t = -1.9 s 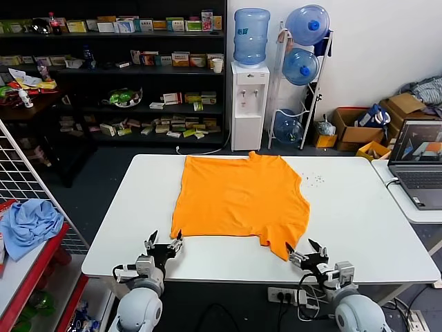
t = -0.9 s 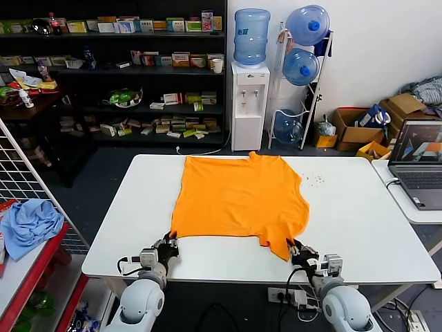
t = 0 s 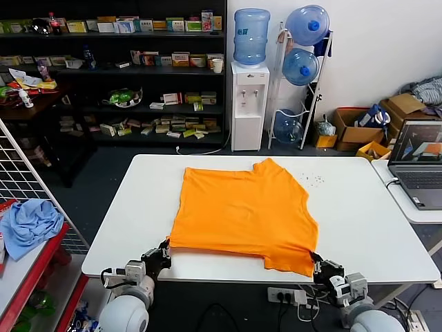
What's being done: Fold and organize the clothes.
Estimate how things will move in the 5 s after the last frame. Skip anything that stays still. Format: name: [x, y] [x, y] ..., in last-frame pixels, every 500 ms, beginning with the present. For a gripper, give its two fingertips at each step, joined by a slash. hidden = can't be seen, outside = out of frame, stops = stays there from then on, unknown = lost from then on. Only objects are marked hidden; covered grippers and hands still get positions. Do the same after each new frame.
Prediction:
orange T-shirt: [247, 214] [247, 206] [246, 202] [246, 201] [246, 201] [247, 206] [249, 220] [249, 228] stops
robot's left gripper: [167, 241]/[169, 242] [172, 228]/[173, 228] [175, 214]/[176, 214] [167, 219]/[179, 220] [164, 227]/[185, 228] [171, 233]/[179, 234] [168, 248]/[169, 248] [167, 264]/[175, 265] [160, 237]/[183, 241] [165, 194]/[187, 195] [168, 189]/[188, 189]
robot's right gripper: [316, 253]/[314, 253] [318, 229]/[316, 230] [306, 209]/[304, 209] [315, 213]/[301, 216] [323, 228]/[307, 231] [322, 239]/[320, 239] [333, 254]/[331, 255] [336, 256]/[325, 259] [334, 223]/[309, 228] [311, 192]/[290, 194] [301, 185]/[282, 186]

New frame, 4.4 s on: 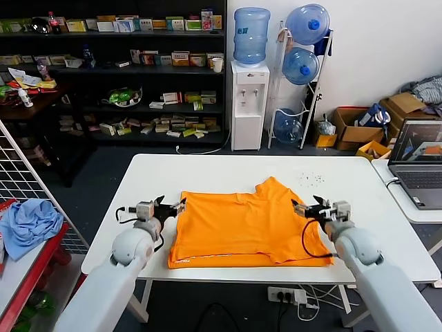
orange T-shirt: [249, 228] [249, 228] [249, 228] [248, 228] [248, 228] [249, 238] [250, 242] [250, 242] [250, 242] [248, 242] [235, 239]
robot's left gripper: [164, 200]/[186, 202] [168, 187]/[189, 187] [169, 194]/[187, 195] [176, 199]/[182, 199] [173, 198]/[175, 198] [173, 211]/[174, 211] [178, 237]/[182, 237] [166, 244]/[184, 245] [170, 248]/[189, 245] [182, 251]/[188, 251] [174, 242]/[176, 242]
robot's right gripper: [314, 196]/[293, 199] [304, 184]/[284, 185] [290, 189]/[278, 190] [282, 193]/[280, 193] [287, 188]/[285, 188] [306, 213]/[304, 213] [314, 243]/[308, 245] [320, 242]/[300, 248] [323, 244]/[298, 251] [321, 244]/[296, 251] [321, 241]/[296, 247]

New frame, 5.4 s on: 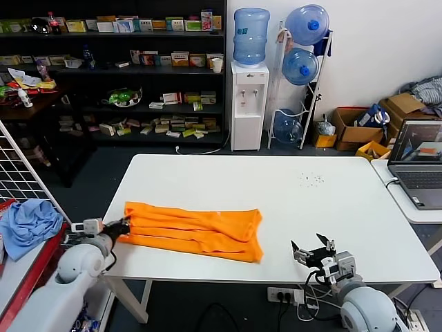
orange T-shirt: [193, 232] [189, 229] [205, 231] [210, 232] [210, 232] [211, 233] [211, 233] [212, 234] [212, 234] [177, 227] [142, 219]
robot's left gripper: [133, 221]/[134, 221] [133, 211]/[135, 211] [187, 214]/[188, 214] [223, 221]/[227, 221] [221, 216]/[238, 213] [185, 226]/[208, 225] [167, 228]/[187, 228] [169, 229]/[188, 228] [183, 234]/[190, 233] [182, 229]/[183, 229] [145, 225]/[146, 225]
robot's right gripper: [320, 237]/[295, 243] [324, 235]/[298, 240] [329, 234]/[303, 239] [327, 233]/[301, 237] [322, 232]/[297, 236] [318, 231]/[293, 237] [318, 233]/[294, 240] [319, 232]/[295, 238] [319, 230]/[294, 237] [319, 229]/[294, 235] [315, 223]/[290, 229]

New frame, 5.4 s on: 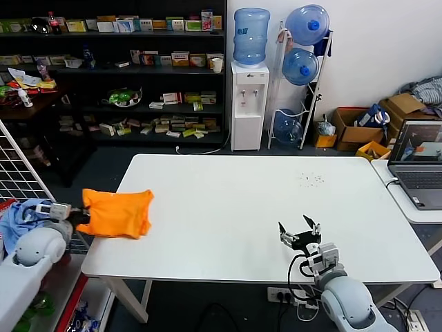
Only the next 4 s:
orange T-shirt: [115, 214] [98, 211] [89, 210] [111, 213] [147, 216] [192, 215] [220, 214] [224, 215] [224, 215]
robot's left gripper: [95, 211]/[96, 211] [47, 186]/[49, 187] [74, 199]/[75, 199] [119, 208]/[121, 208] [169, 212]/[171, 212] [219, 210]/[220, 210] [244, 204]/[253, 202] [184, 206]/[207, 206] [156, 214]/[181, 219]
robot's right gripper: [308, 219]/[283, 225] [302, 216]/[278, 222] [306, 220]/[281, 226] [312, 223]/[287, 229] [321, 228]/[296, 234] [334, 230]/[308, 236] [339, 228]/[313, 232] [343, 220]/[316, 223] [346, 215]/[319, 217]

